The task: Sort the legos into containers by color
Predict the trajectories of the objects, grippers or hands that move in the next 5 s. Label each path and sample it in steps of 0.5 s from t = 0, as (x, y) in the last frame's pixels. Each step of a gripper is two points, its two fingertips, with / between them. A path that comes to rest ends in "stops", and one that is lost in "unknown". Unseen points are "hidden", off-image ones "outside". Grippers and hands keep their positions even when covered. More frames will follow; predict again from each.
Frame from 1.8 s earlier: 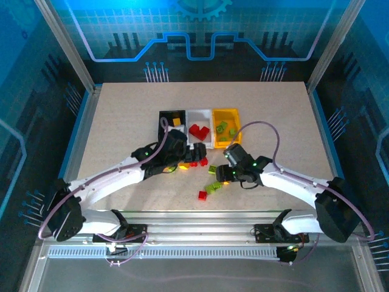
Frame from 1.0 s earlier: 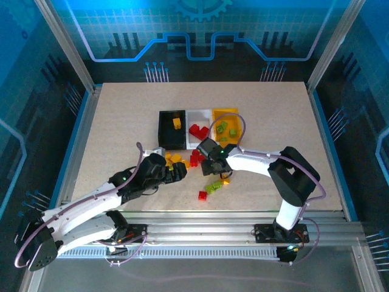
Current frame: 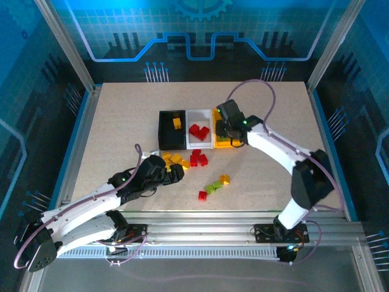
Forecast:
yellow lego brick: (168, 162) hidden hidden hidden (167, 166) hidden (165, 171) hidden hidden (174, 134) (171, 139)
robot's left gripper: (160, 175)/(180, 170) (158, 178)/(178, 172) (159, 169)/(177, 165) (152, 162)/(167, 159) (160, 161)/(172, 158) (154, 174)/(167, 172) (153, 169)/(170, 165) (155, 170)/(164, 168) (166, 135)/(175, 132) (166, 127)/(180, 123) (153, 147)/(173, 140)
robot's right gripper: (220, 128)/(228, 129) (221, 122)/(233, 123) (217, 127)/(230, 128) (219, 135)/(232, 135) (219, 134)/(232, 134) (219, 133)/(233, 134) (219, 133)/(232, 134) (221, 135)/(234, 136) (223, 137)/(237, 138) (226, 135)/(240, 137) (228, 138)/(241, 140)

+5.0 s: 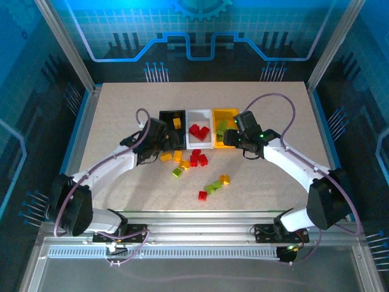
yellow lego brick: (166, 158) hidden hidden hidden hidden hidden (163, 164) (171, 142) (173, 134) (174, 128) (174, 128)
robot's left gripper: (154, 146)/(173, 139) (156, 162)/(174, 156) (159, 157)/(172, 152) (151, 170)/(162, 166) (145, 170)/(164, 162) (146, 173)/(157, 169) (155, 172)/(163, 170) (168, 124)/(175, 122) (162, 125)/(178, 121) (166, 152)/(184, 150) (169, 155)/(184, 155)

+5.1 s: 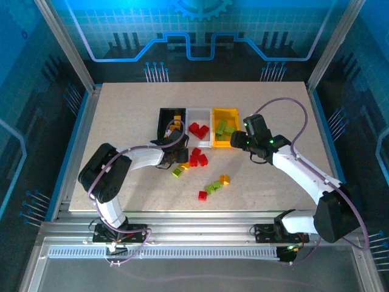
red lego brick: (203, 160) (203, 160) (203, 160) hidden hidden hidden hidden (200, 131) stops
robot's left gripper: (169, 155)/(183, 155) (174, 152)/(180, 152) (169, 129)/(175, 128) (164, 125)/(179, 122) (170, 136)/(190, 131) (157, 159)/(176, 152) (154, 165)/(173, 158) (153, 172)/(171, 165) (154, 173)/(173, 166) stops
robot's right gripper: (235, 139)/(249, 142) (235, 138)/(249, 141) (235, 138)/(248, 141) (234, 143)/(248, 146) (209, 166)/(222, 163) (199, 163)/(210, 160) (203, 161)/(208, 159) (193, 130)/(198, 128) (193, 125)/(205, 124) (205, 158)/(219, 154) (200, 204)/(212, 197)

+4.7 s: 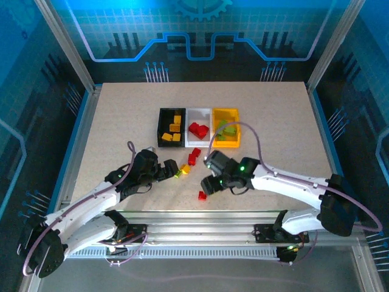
red lego brick: (202, 195) hidden hidden hidden hidden (193, 136) stops
green lego brick: hidden hidden hidden hidden (215, 184) (215, 184) (215, 184) hidden hidden hidden (227, 131)
robot's right gripper: (206, 186)/(219, 180) (200, 207)/(212, 200) (198, 198)/(208, 191) (198, 195)/(205, 190) (191, 132)/(199, 130) (191, 128)/(204, 125) (207, 169)/(220, 164) (208, 185)/(218, 179) (211, 185)/(219, 180) (214, 182)/(218, 180) (228, 129)/(233, 129)

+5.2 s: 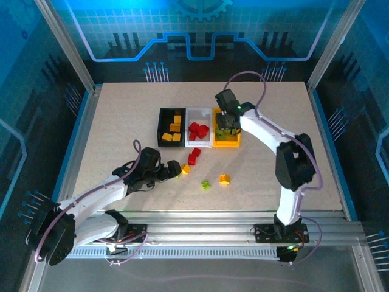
green lego brick: (205, 185) (205, 185) (205, 185) hidden hidden (222, 127) stops
robot's left gripper: (160, 177)/(178, 169) (160, 175)/(178, 168) (157, 173)/(174, 166) (156, 174)/(174, 167) (157, 175)/(175, 167) (167, 176)/(185, 170) (188, 170)/(207, 170) (215, 175)/(231, 181) (215, 176)/(225, 180) (209, 176)/(216, 178) (169, 131)/(176, 129)
robot's right gripper: (224, 123)/(228, 123) (221, 124)/(235, 124) (203, 177)/(217, 171) (199, 188)/(210, 182) (206, 172)/(212, 169) (216, 121)/(224, 121) (216, 117)/(229, 117) (240, 139)/(255, 140) (248, 144)/(263, 146) (247, 145)/(262, 147) (241, 148)/(256, 150)

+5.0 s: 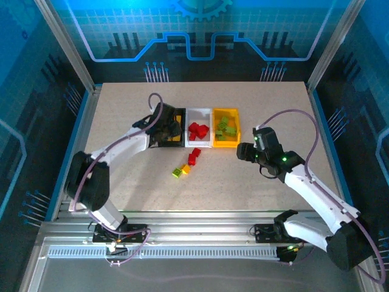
yellow lego brick: (185, 169) (185, 169) (185, 169) hidden hidden hidden hidden hidden hidden (177, 117) (177, 117)
robot's left gripper: (169, 131)/(176, 129) (164, 125)/(181, 118) (176, 152)/(195, 151) (182, 163)/(197, 168) (181, 165)/(193, 170) (184, 168)/(190, 171) (170, 144)/(177, 144) (166, 120)/(173, 118) (163, 121)/(182, 115) (152, 145)/(170, 137) (144, 162)/(162, 153)
robot's right gripper: (241, 149)/(256, 150) (238, 151)/(253, 151) (236, 150)/(251, 151) (235, 150)/(250, 151) (236, 149)/(251, 150) (236, 149)/(251, 150) (236, 149)/(251, 150) (237, 149)/(251, 151) (233, 153)/(248, 154) (198, 161)/(213, 159) (186, 157)/(200, 155)

